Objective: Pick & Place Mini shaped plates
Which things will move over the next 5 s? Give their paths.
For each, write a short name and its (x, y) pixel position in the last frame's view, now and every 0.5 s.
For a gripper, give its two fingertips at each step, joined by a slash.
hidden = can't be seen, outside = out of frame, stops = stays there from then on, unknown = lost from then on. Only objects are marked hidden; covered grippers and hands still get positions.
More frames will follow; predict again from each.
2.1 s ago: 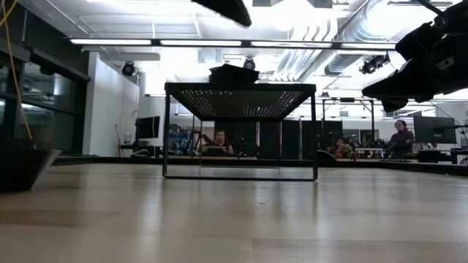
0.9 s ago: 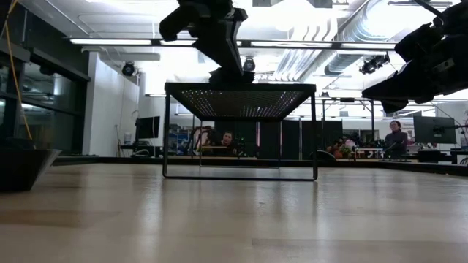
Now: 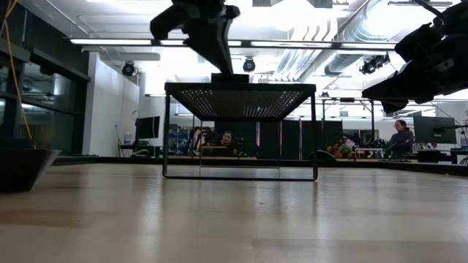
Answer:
robot's left gripper: (231, 60)/(231, 60) (232, 52)/(232, 52) (228, 70)/(228, 70) (224, 71)/(224, 71) (227, 69)/(227, 69) (228, 57)/(228, 57) (220, 35)/(215, 32) (219, 52)/(214, 44) (223, 66)/(217, 57) stops

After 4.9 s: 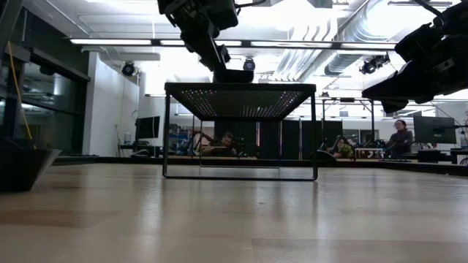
black mini plate: (234, 73) (236, 71) (236, 71) (236, 71) (236, 71) (236, 71) (236, 71) (234, 64) (232, 58) (230, 51) (235, 58)
robot's left gripper: (225, 65)/(218, 55) (225, 70)/(218, 61) (226, 69)/(219, 60) (226, 66)/(219, 57) (225, 64)/(221, 59) (224, 64)/(221, 59) (224, 71)/(222, 66) (223, 70)/(222, 68) (226, 57)/(226, 57) (226, 42)/(226, 42) (228, 46)/(228, 46)

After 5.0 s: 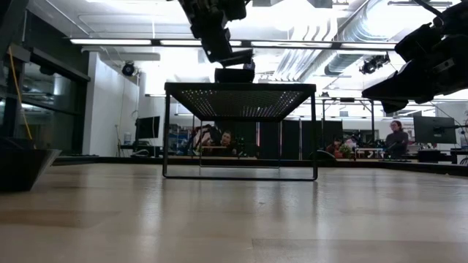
black mini plate: (235, 58) (235, 68) stops
robot's left gripper: (228, 46)/(228, 46) (229, 55)/(228, 55) (229, 60)/(229, 59) (228, 67)/(223, 60) (200, 40)/(193, 34) (151, 40)/(141, 33) (89, 76)/(76, 71) (58, 95)/(43, 89) (32, 110)/(15, 107) (16, 131)/outside (11, 138)/outside

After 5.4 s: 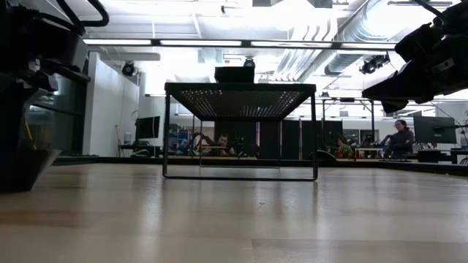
black angular mini bowl: (10, 169) (10, 164) (10, 158) (11, 154) (16, 159) (21, 163) (25, 165) (30, 167) stops
robot's left gripper: (12, 138)/outside (7, 138)/outside (4, 149)/outside outside (1, 144)/(1, 144) (22, 123)/(22, 123) (33, 110)/(33, 110) (43, 114)/(35, 114) (31, 134)/(15, 136) (40, 135)/(27, 135) (46, 138)/(37, 137)

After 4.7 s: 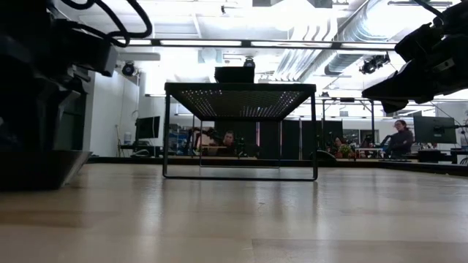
black angular mini bowl: (32, 169) (32, 169) (39, 166) (62, 118) (117, 63) (178, 38) (207, 47) (223, 61) hidden hidden hidden
robot's left gripper: (50, 136)/(40, 136) (42, 150)/(33, 150) (44, 150)/(43, 150) (69, 106)/(69, 106) (102, 56)/(102, 56) (166, 30)/(166, 30) (189, 36)/(189, 36) (212, 60)/(212, 60) (213, 73)/(213, 73) stops

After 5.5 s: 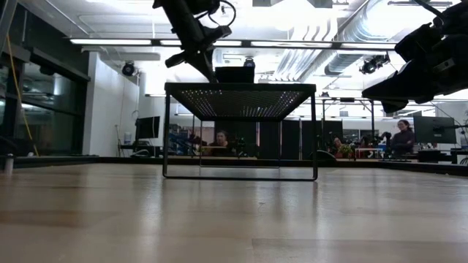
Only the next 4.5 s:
robot's left gripper: (211, 74)/(211, 74) (220, 82)/(220, 82) (219, 84)/(222, 83) (212, 74)/(218, 71) (188, 61)/(190, 58) (135, 29)/(130, 26) outside outside outside (61, 73)/(31, 68)

